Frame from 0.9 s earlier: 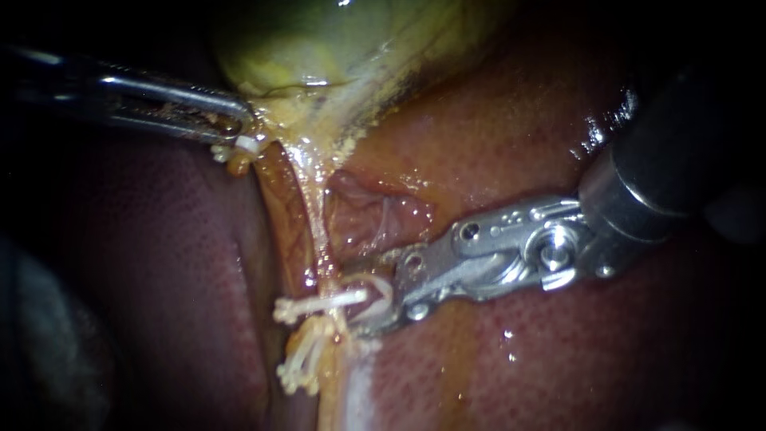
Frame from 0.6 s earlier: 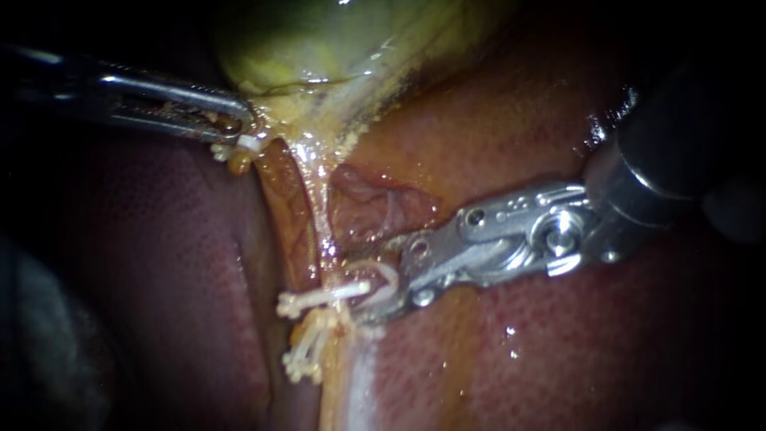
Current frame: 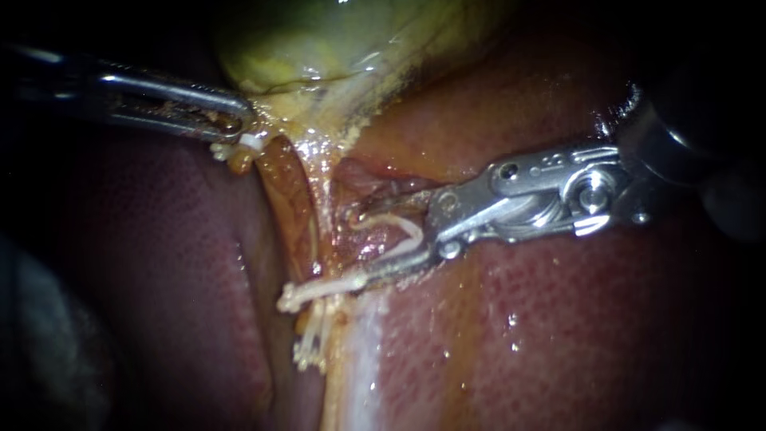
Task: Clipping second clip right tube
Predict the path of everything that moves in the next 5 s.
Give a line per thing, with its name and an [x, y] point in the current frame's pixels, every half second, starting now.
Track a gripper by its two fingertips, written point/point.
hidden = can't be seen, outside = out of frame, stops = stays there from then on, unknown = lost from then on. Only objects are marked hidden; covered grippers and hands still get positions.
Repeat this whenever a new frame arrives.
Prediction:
white surgical clip: [388, 242] [394, 225] [391, 238] [396, 240] [394, 240] [381, 246] [366, 252] [345, 257] [323, 265] [309, 280] [296, 304]
closed white surgical clip: [321, 290] [322, 287] [314, 290] [315, 290] [312, 292] [310, 293] [311, 294] [311, 295] [308, 296] [300, 306] [287, 326]
thin tissue tube: [326, 232] [327, 231] [323, 233] [324, 233] [323, 233] [322, 233] [323, 234] [324, 235] [319, 237] [311, 245] [299, 260]
right gripper: [351, 217]/[353, 280] [354, 198]/[352, 261] [349, 214]/[346, 272] [354, 216]/[350, 274] [351, 215]/[346, 275] [341, 222]/[334, 280] [329, 231]/[316, 285] [307, 238]/[293, 288] [283, 246]/[272, 292] [266, 262]/[260, 310] [245, 289]/[244, 344]

